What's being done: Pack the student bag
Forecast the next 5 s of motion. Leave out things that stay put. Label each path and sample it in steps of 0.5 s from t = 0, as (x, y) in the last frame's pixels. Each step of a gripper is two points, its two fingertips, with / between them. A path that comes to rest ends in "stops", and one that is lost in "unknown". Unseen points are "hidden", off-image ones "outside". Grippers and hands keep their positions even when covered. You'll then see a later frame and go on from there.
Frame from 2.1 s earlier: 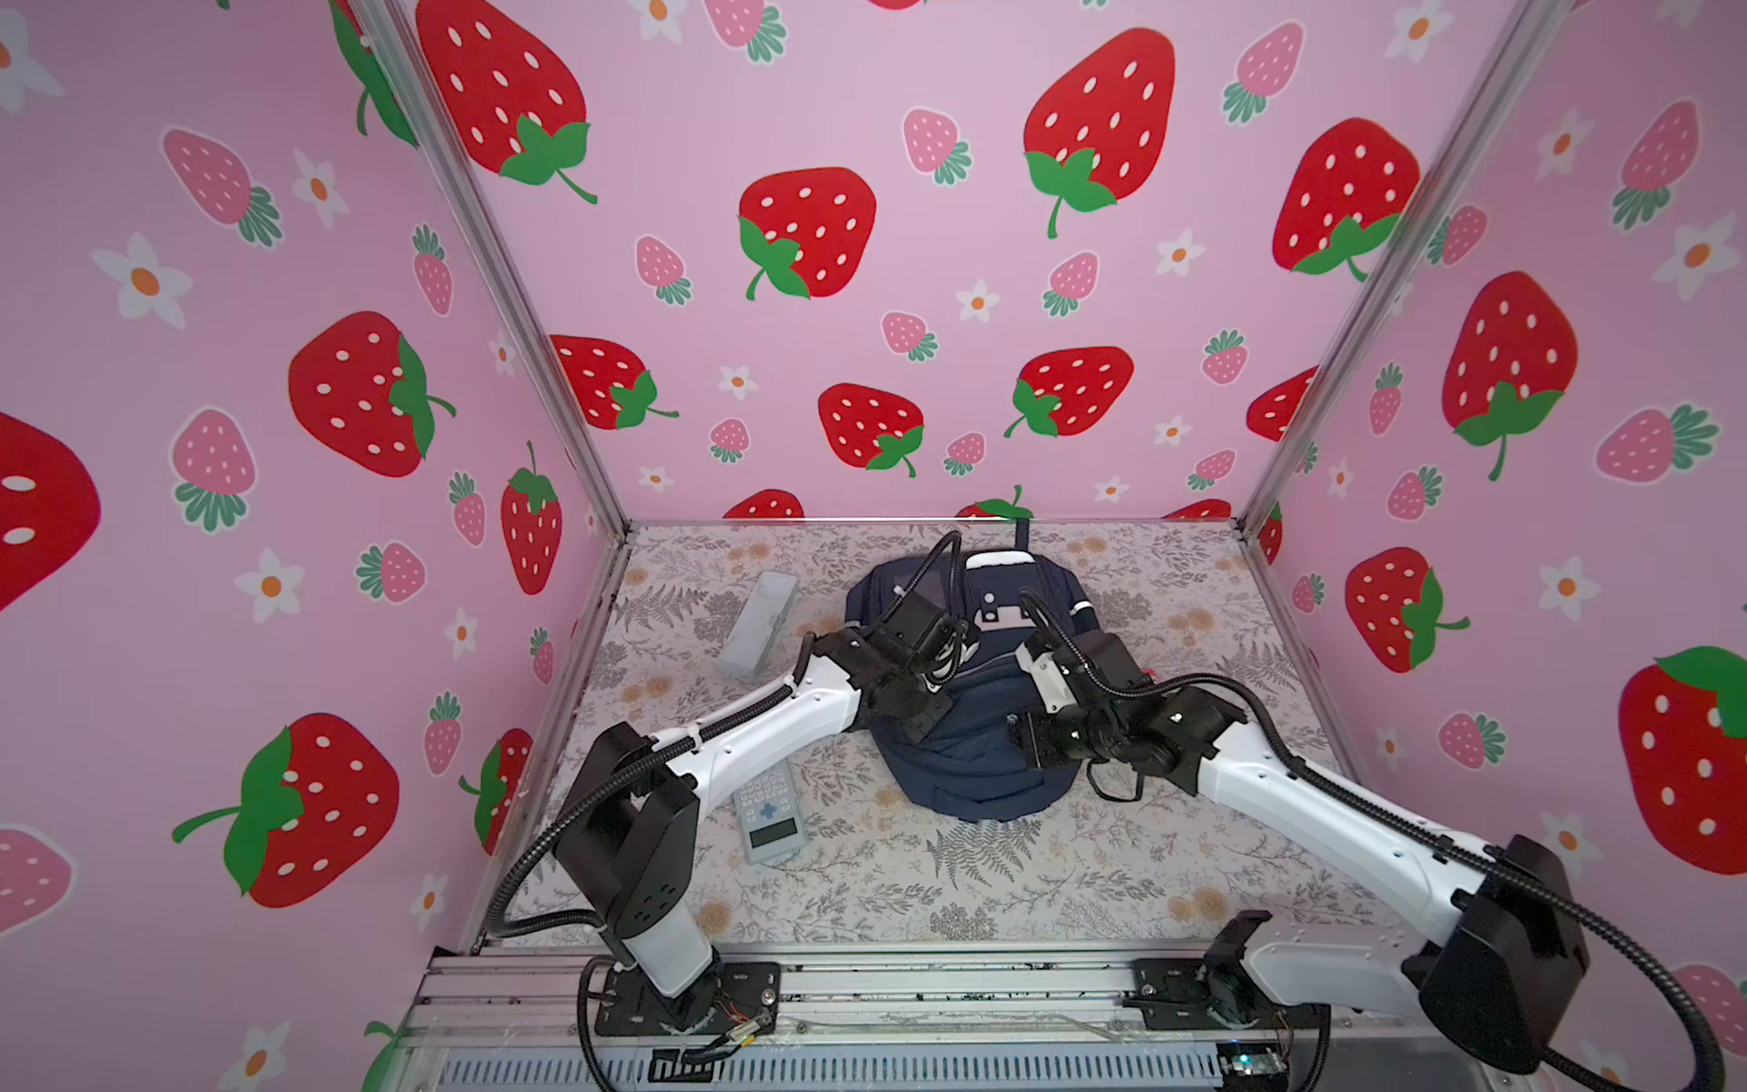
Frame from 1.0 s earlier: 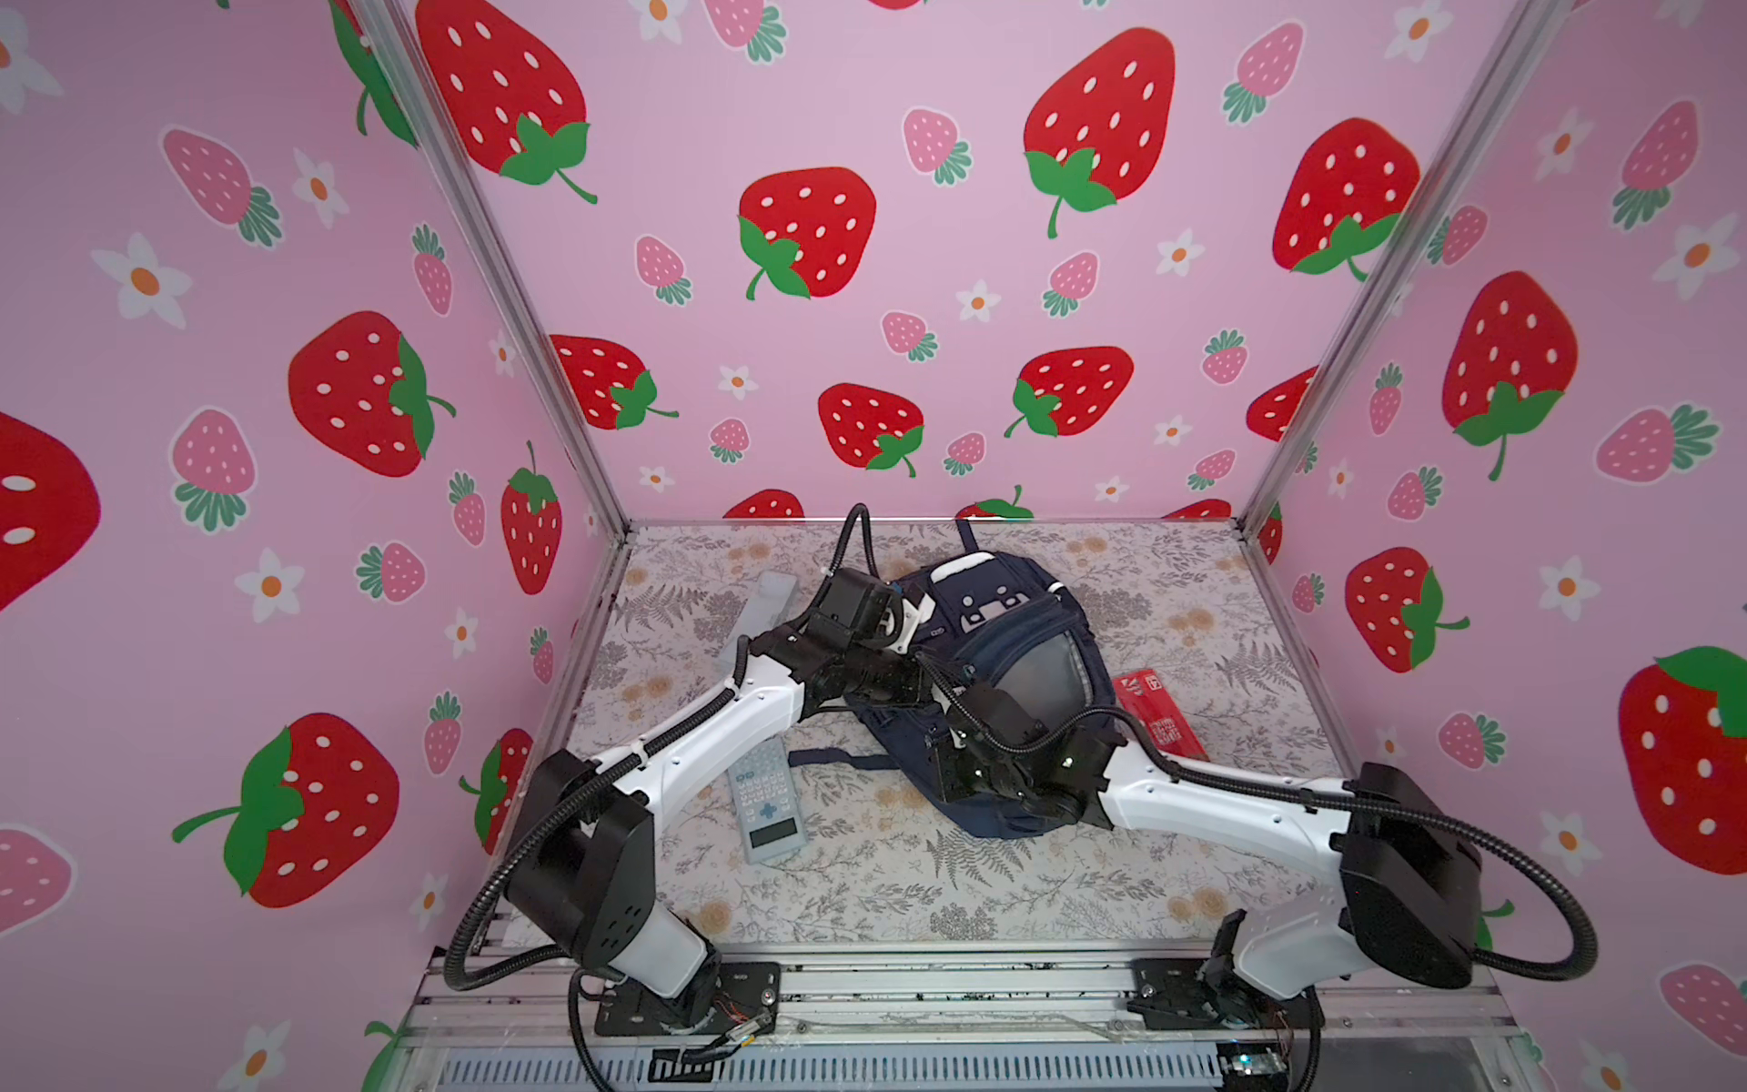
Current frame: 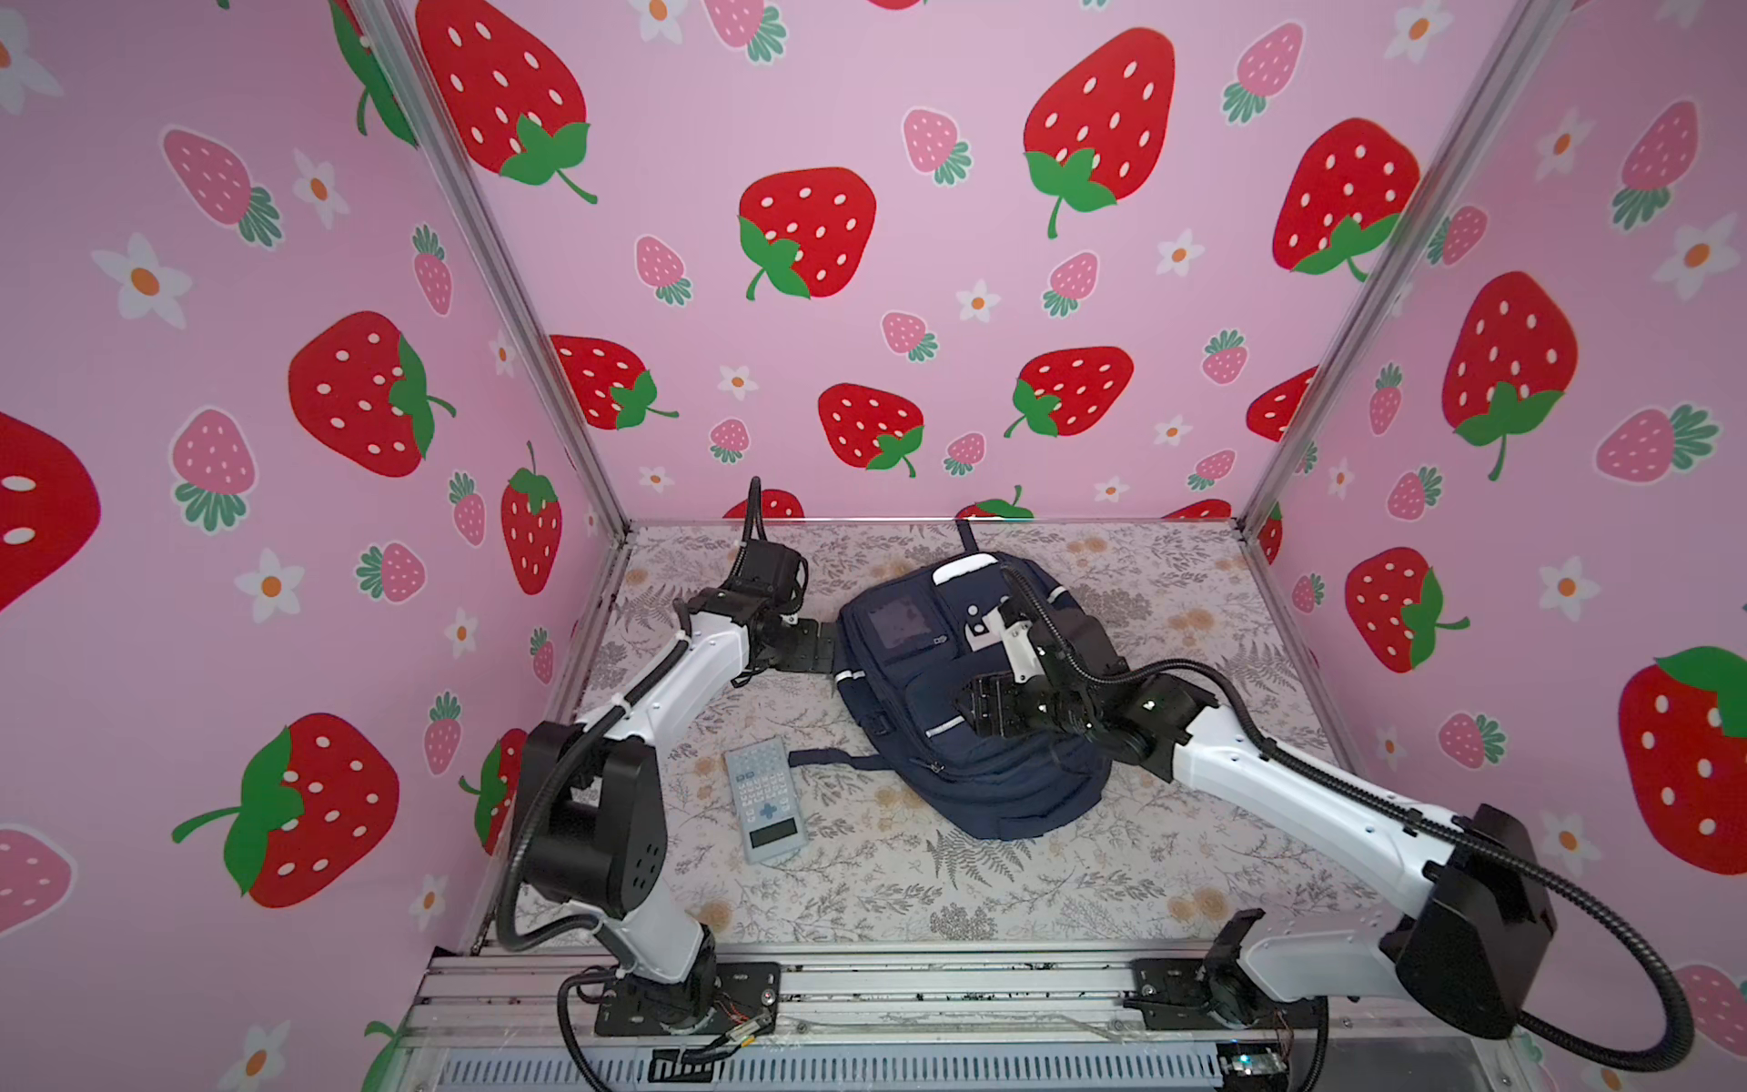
pale translucent pencil case: (756, 625) (756, 625) (763, 622) (772, 617) (817, 607) (831, 687) (870, 703) (893, 703) (918, 696) (968, 684) (1098, 685)
robot's left gripper: (763, 649)/(826, 654) (730, 630)/(788, 629) (740, 646)/(782, 647) (755, 648)/(793, 644) (807, 654)/(849, 650) (814, 733)/(854, 731) (851, 747)/(893, 752) (870, 742)/(912, 750) (881, 736)/(923, 744) (876, 731)/(939, 750) (953, 706)/(1003, 739)
robot's right gripper: (954, 697)/(996, 693) (982, 688)/(1021, 690) (990, 684)/(1025, 688) (1004, 664)/(1037, 670) (971, 608)/(1003, 612) (880, 648)/(918, 642) (873, 636)/(913, 632) (895, 660)/(925, 662) (902, 652)/(915, 654) (967, 632)/(979, 636) (1140, 627)/(1153, 636)

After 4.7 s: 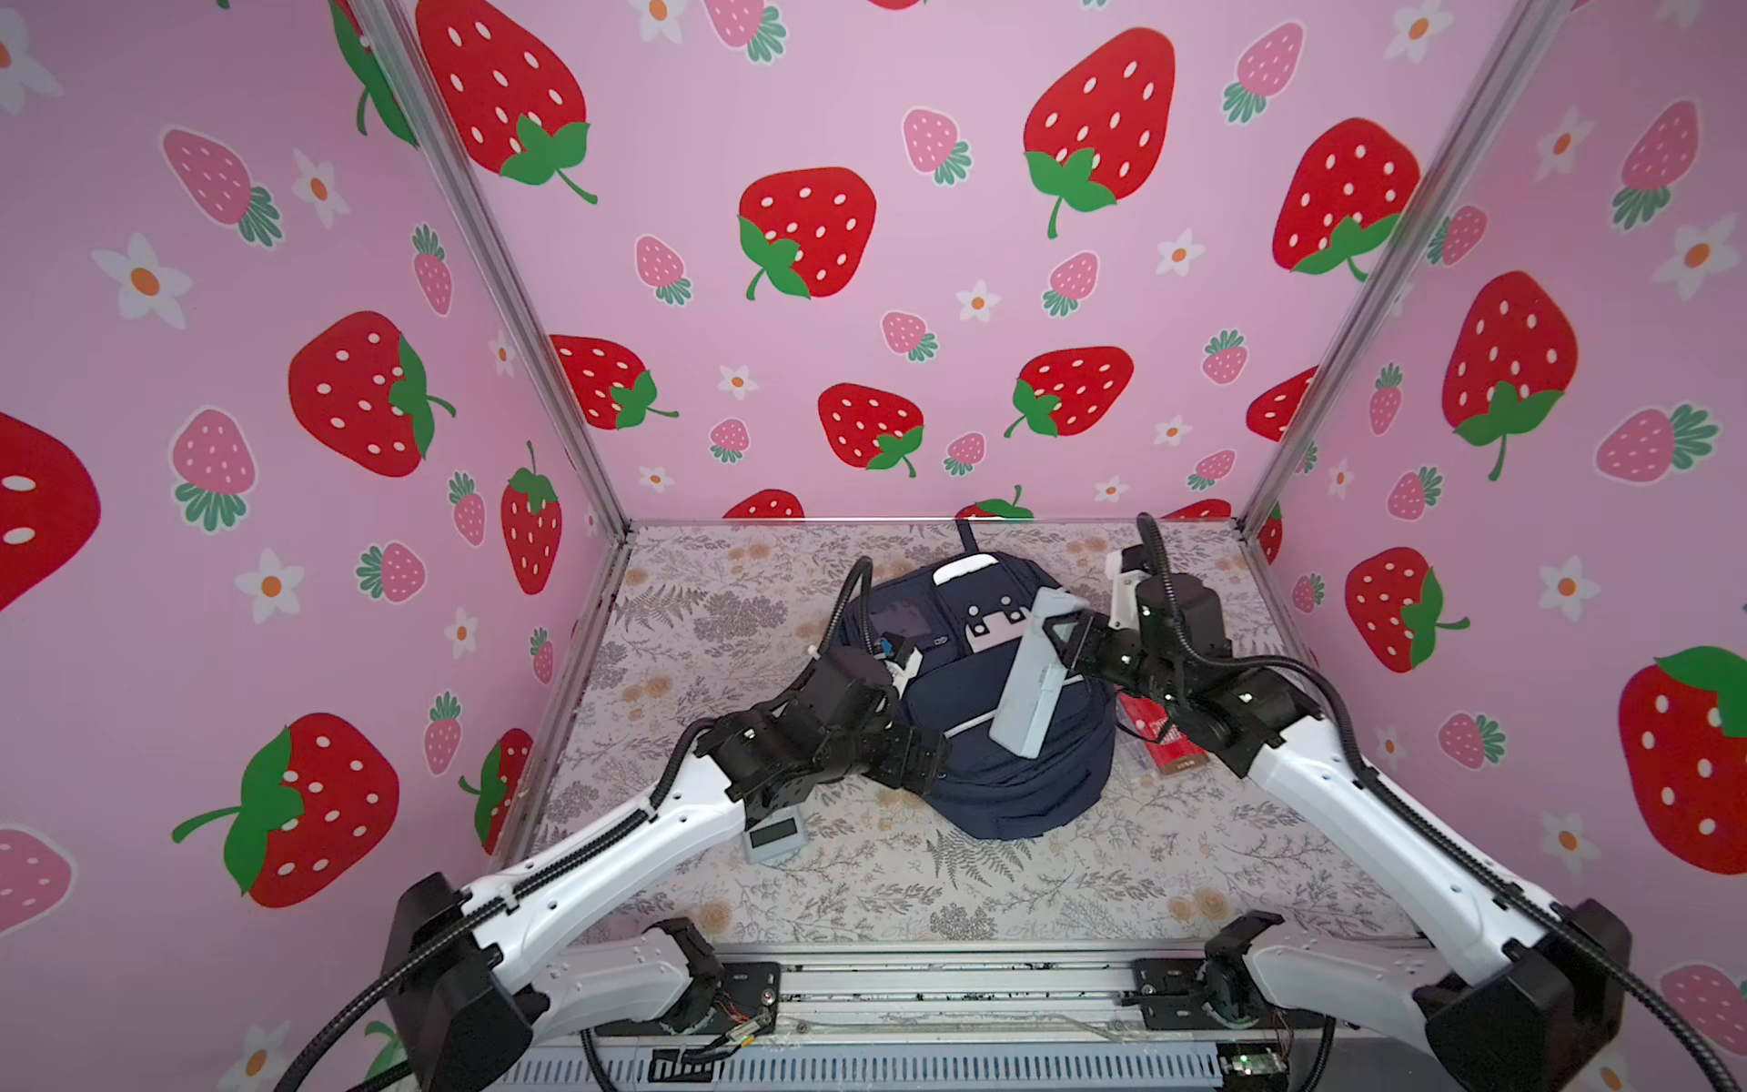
pale translucent pencil case: (1040, 672) (1149, 696) (1157, 707) (1103, 699) (991, 697) (958, 705) hidden hidden hidden hidden hidden
robot's left gripper: (888, 722)/(950, 747) (988, 716)/(1034, 759) (998, 717)/(1000, 719) (947, 672)/(951, 674) (942, 670)/(946, 671) (932, 669)/(940, 671) (839, 669)/(904, 679) (746, 767)/(816, 756) (733, 789)/(797, 764) (739, 793)/(792, 772) (757, 770)/(809, 743)
robot's right gripper: (1048, 624)/(1061, 630) (1169, 648)/(1182, 657) (1177, 658)/(1190, 667) (1124, 656)/(1132, 665) (1011, 651)/(1032, 677) (1043, 659)/(1071, 682) (1068, 677)/(1104, 694) (1031, 693)/(1063, 703) (994, 721)/(1027, 727) (978, 728)/(1013, 733) (930, 745)/(964, 741)

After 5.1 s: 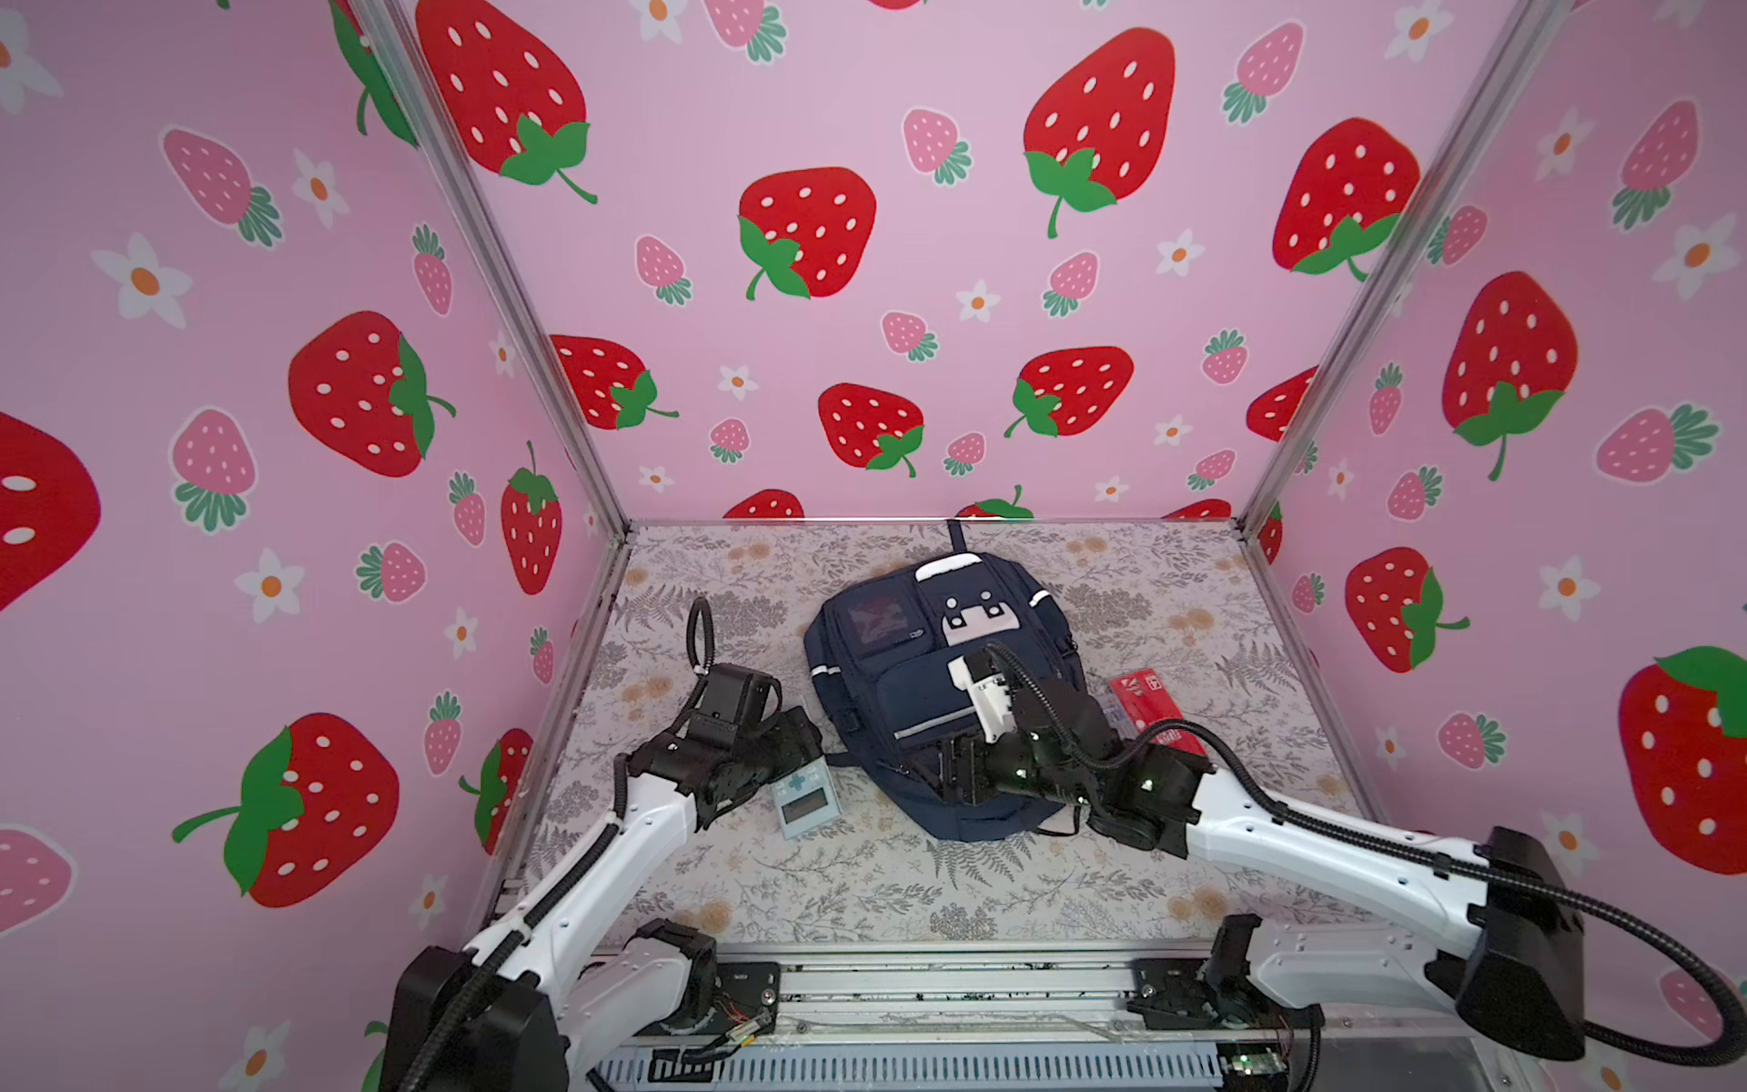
light grey calculator: (794, 773) (843, 773) (857, 768) (866, 764) (876, 764) (966, 723) (1097, 693) (1117, 706) (1120, 715) (1059, 713) (1031, 711)
robot's left gripper: (767, 763)/(817, 735) (821, 764)/(865, 738) (839, 758)/(883, 735) (841, 755)/(885, 732) (823, 728)/(881, 712) (810, 724)/(874, 717) (934, 688)/(994, 710) (979, 718)/(1010, 747) (963, 678)/(965, 679) stops
robot's right gripper: (902, 754)/(936, 745) (861, 775)/(889, 765) (864, 767)/(880, 762) (870, 763)/(879, 762) (883, 761)/(891, 760) (977, 721)/(985, 722) (1103, 694)/(1111, 697) (1144, 704)/(1151, 708) (1129, 710)/(1136, 714) (1061, 704)/(1066, 709) (1041, 708)/(1047, 714)

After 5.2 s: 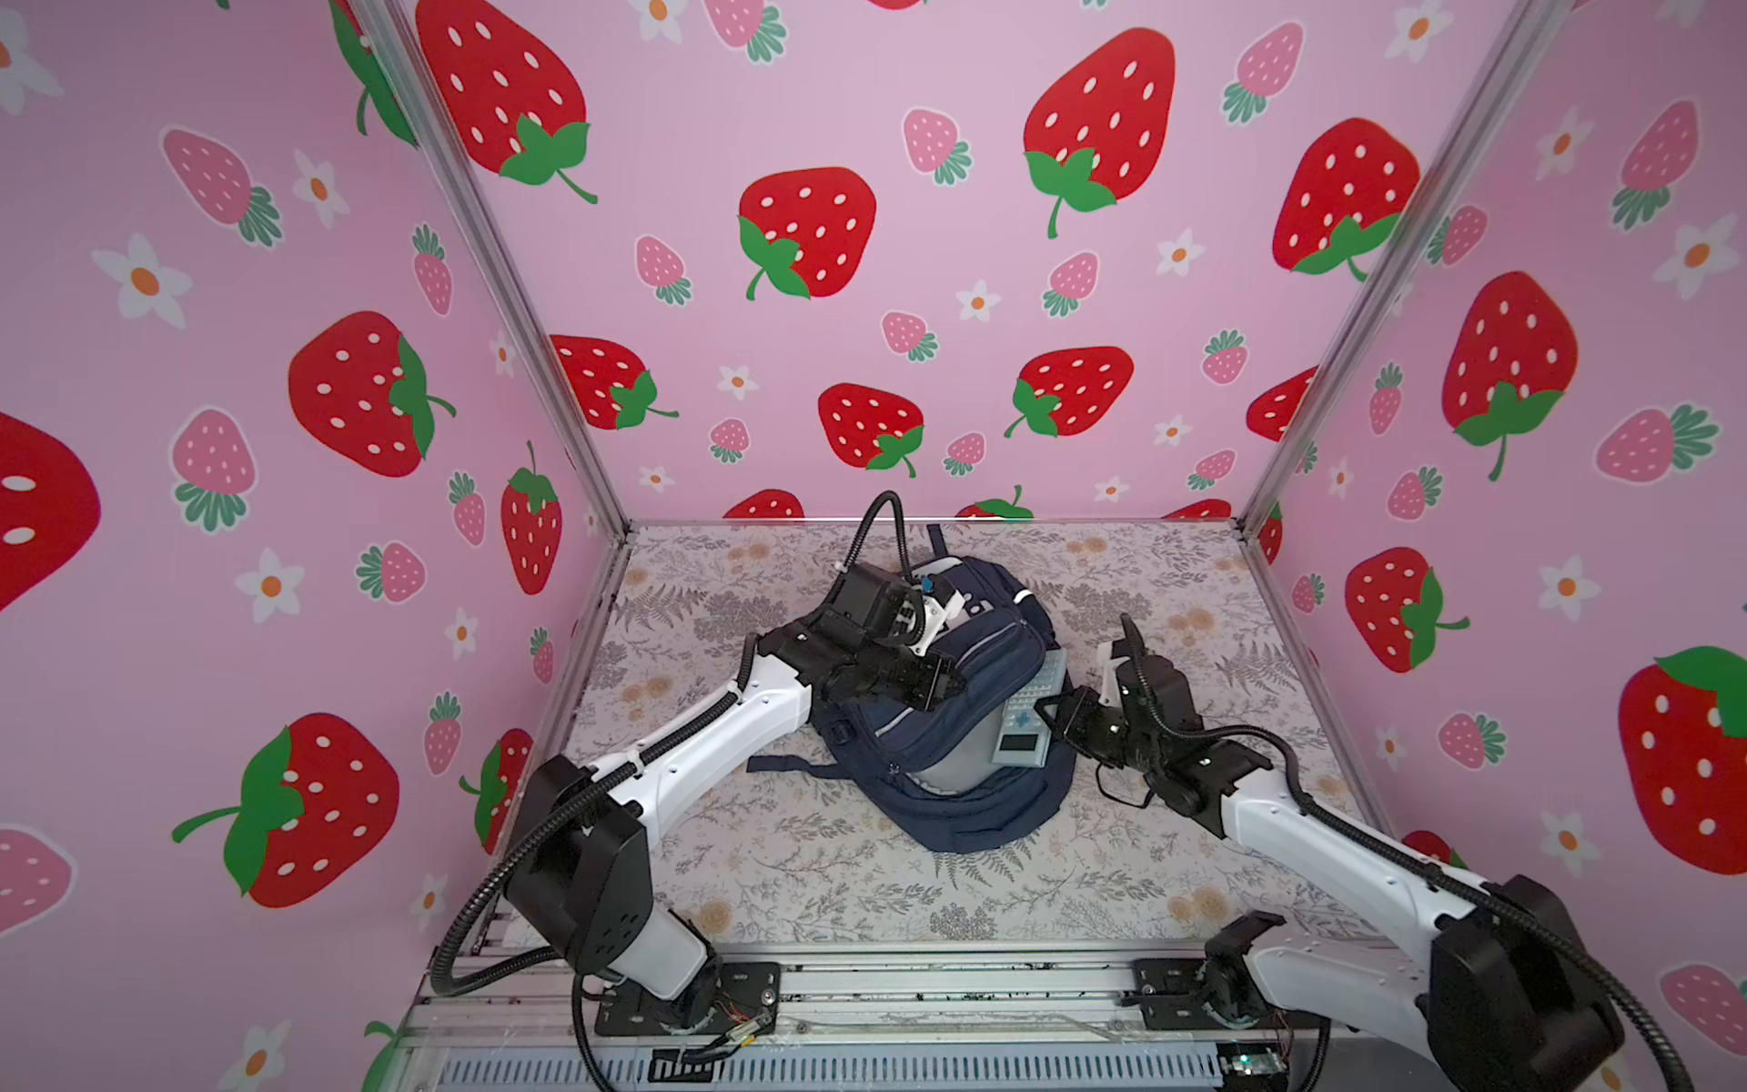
light grey calculator: (1029, 710) (1003, 702) (988, 699) hidden hidden hidden hidden hidden hidden hidden hidden
robot's left gripper: (964, 683)/(966, 684) (968, 687)/(970, 688) (972, 695)/(974, 695) (970, 691)/(972, 691) (981, 695)/(987, 696) (894, 657)/(942, 665) (865, 752)/(899, 744) (895, 752)/(918, 742) (911, 745)/(915, 743) (927, 712)/(929, 710) (914, 706)/(916, 703)
robot's right gripper: (1039, 705)/(1045, 710) (1011, 692)/(1017, 697) (971, 681)/(976, 686) (984, 677)/(1008, 695) (1081, 687)/(1108, 704) (1081, 731)/(1105, 742) (1034, 737)/(1063, 741) (1002, 745)/(1032, 747) (1001, 744)/(1033, 745) (989, 750)/(1022, 751) (972, 757)/(1004, 757)

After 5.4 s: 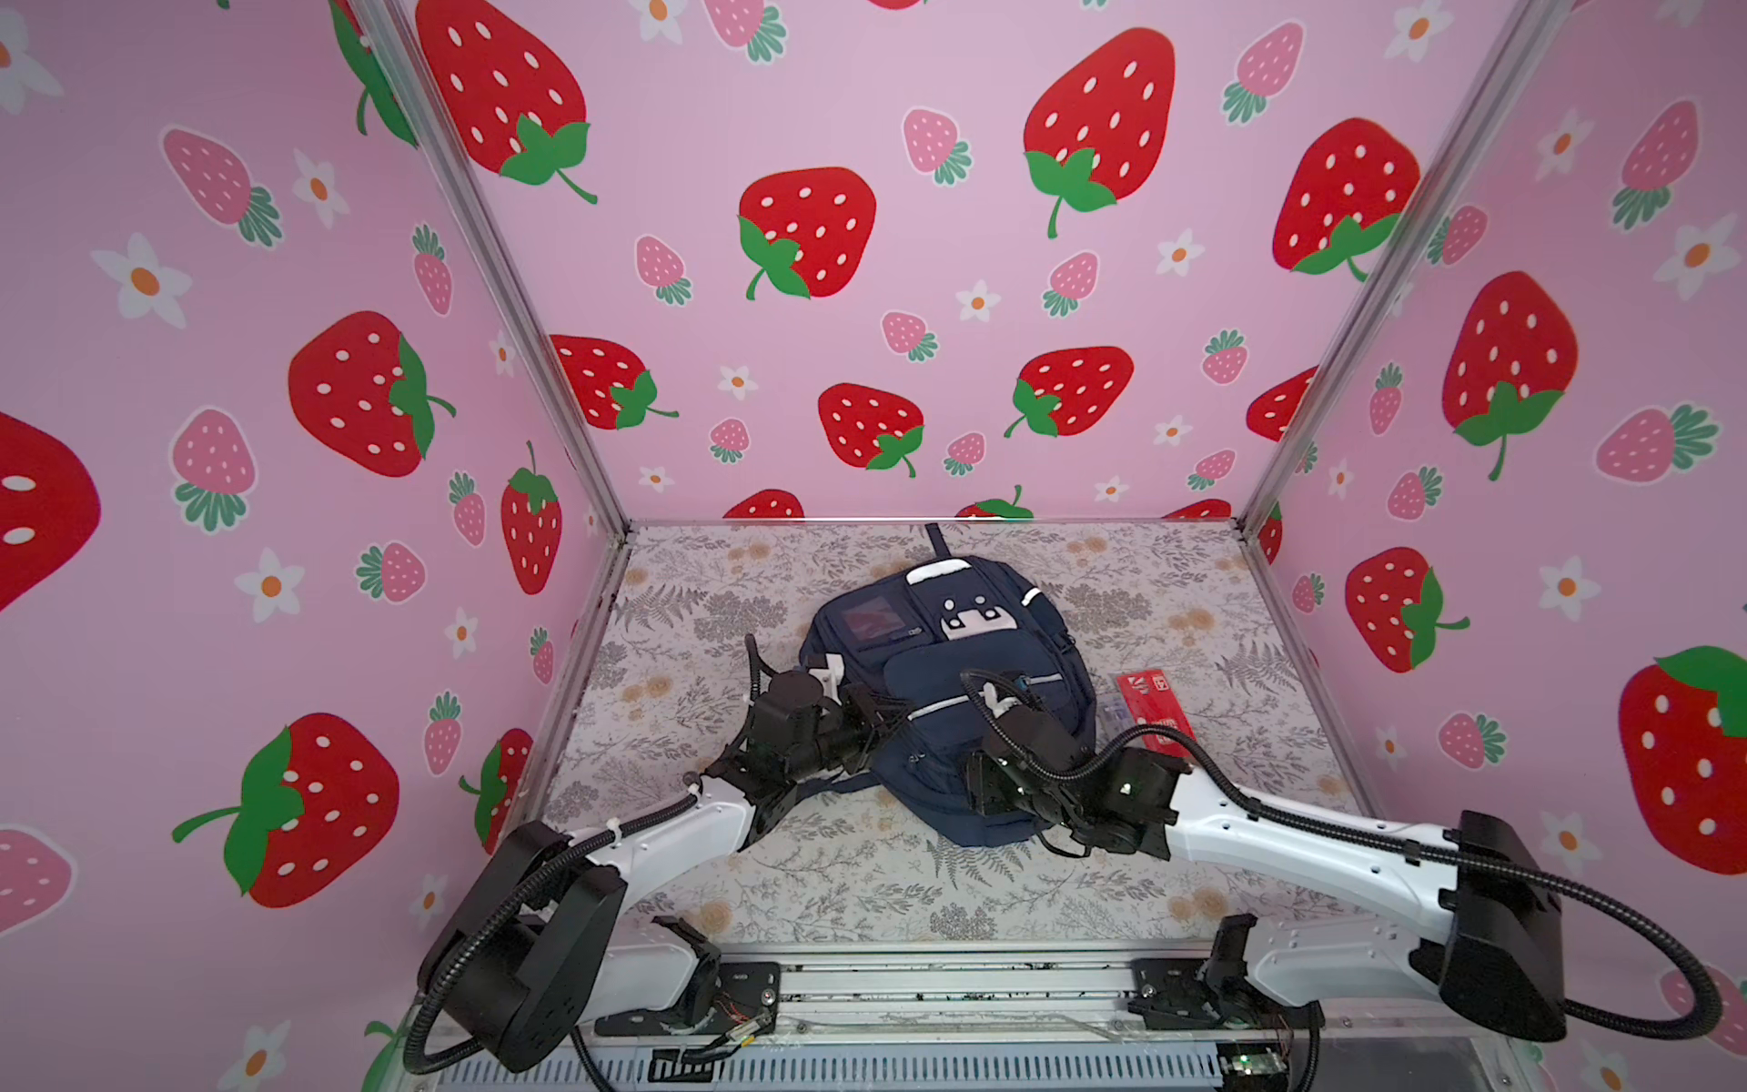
navy blue backpack: (953, 696) (950, 693) (944, 688) (938, 685) (936, 685) (936, 684) (934, 681) (927, 679) (917, 678) (907, 677) (897, 675)
robot's left gripper: (908, 704)/(909, 701) (906, 696)/(907, 693) (902, 692)/(903, 688) (900, 691)/(901, 688) (901, 695)/(902, 692) (903, 694)/(904, 691) (904, 690)/(905, 687) (906, 691)/(908, 688) (902, 696)/(904, 693) (837, 691)/(847, 675) (826, 740)/(852, 711)
robot's right gripper: (958, 765)/(993, 763) (931, 798)/(964, 790) (907, 762)/(922, 761) (886, 748)/(912, 749) (901, 744)/(927, 747) (915, 739)/(936, 742) (932, 736)/(934, 737) (957, 755)/(959, 755) (984, 763)/(986, 764) (988, 781)/(988, 781) (947, 775)/(970, 774)

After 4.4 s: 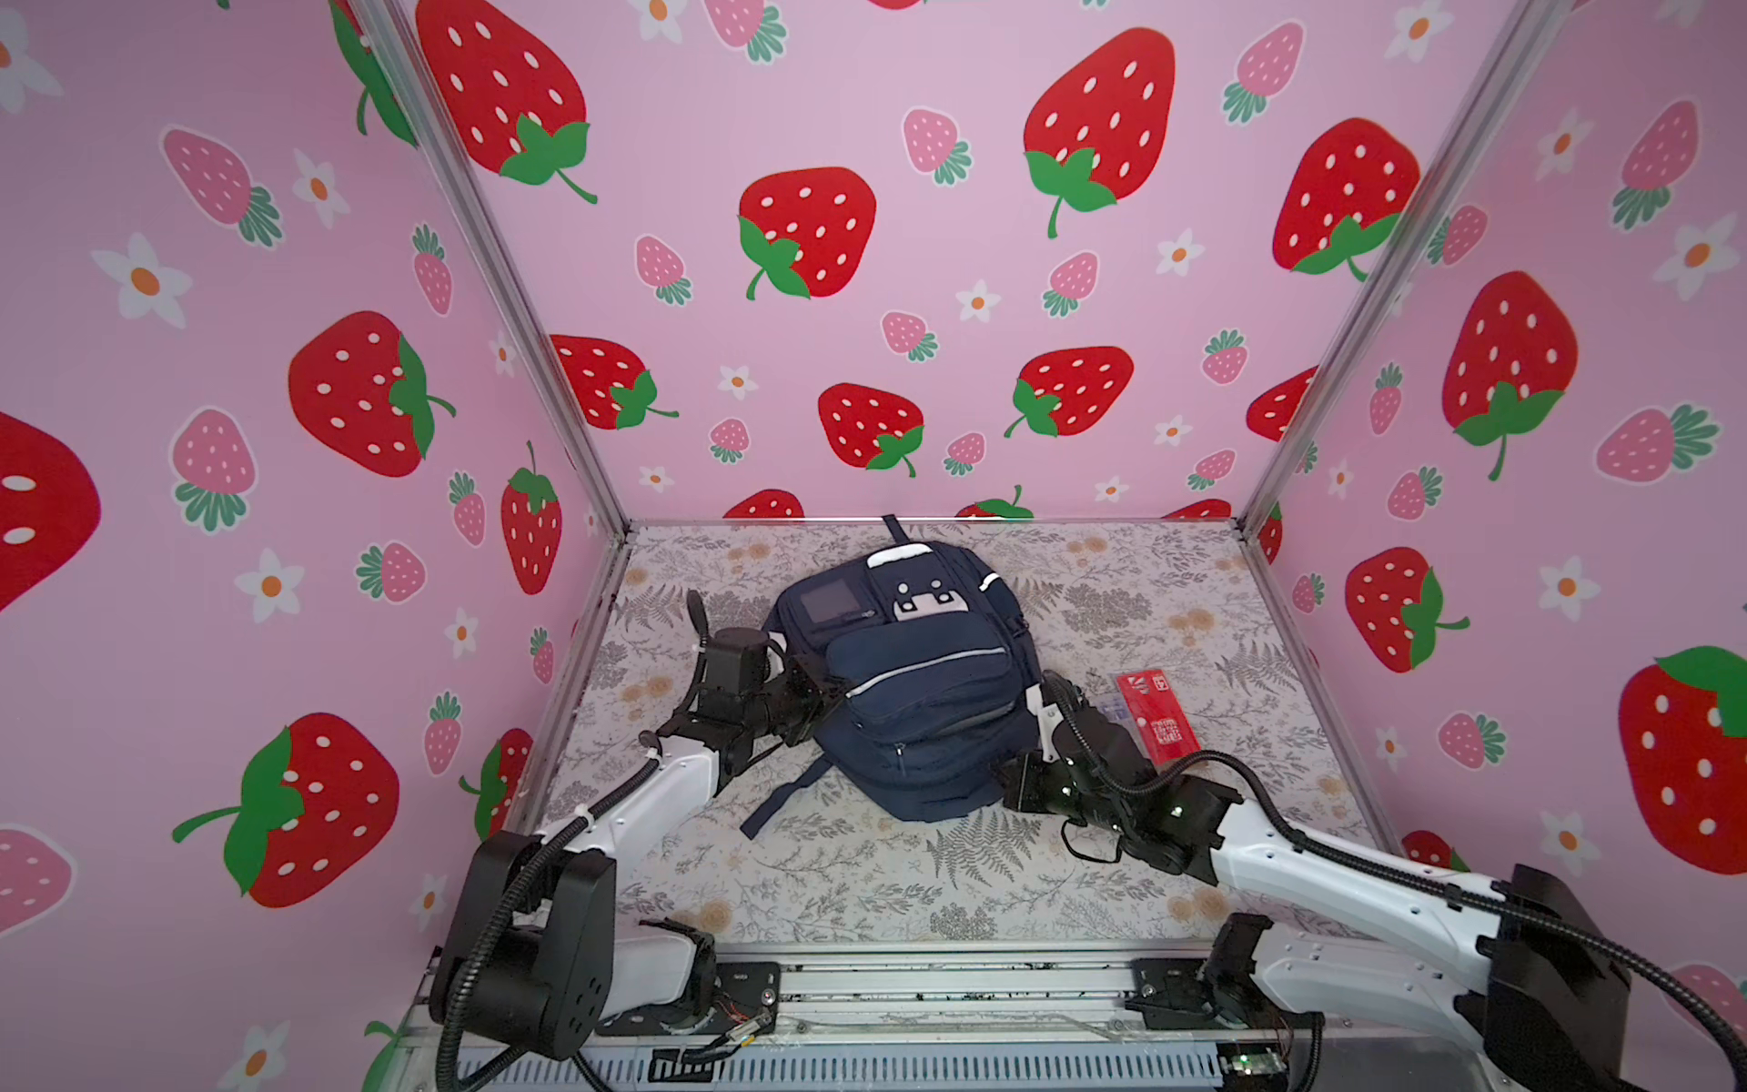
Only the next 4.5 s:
robot's left gripper: (847, 686)/(849, 683) (828, 729)/(853, 700) (834, 753)/(856, 723) (815, 752)/(835, 720) (818, 752)/(837, 723) (819, 754)/(837, 725) (835, 756)/(855, 725) (862, 740)/(877, 714) (886, 718)/(888, 715) (875, 709)/(876, 706)
robot's right gripper: (990, 769)/(990, 769) (956, 775)/(977, 775) (895, 770)/(931, 765) (861, 763)/(900, 758) (871, 760)/(896, 756) (881, 755)/(889, 753) (878, 729)/(885, 725) (894, 741)/(901, 736) (917, 749)/(923, 744) (925, 770)/(944, 758)

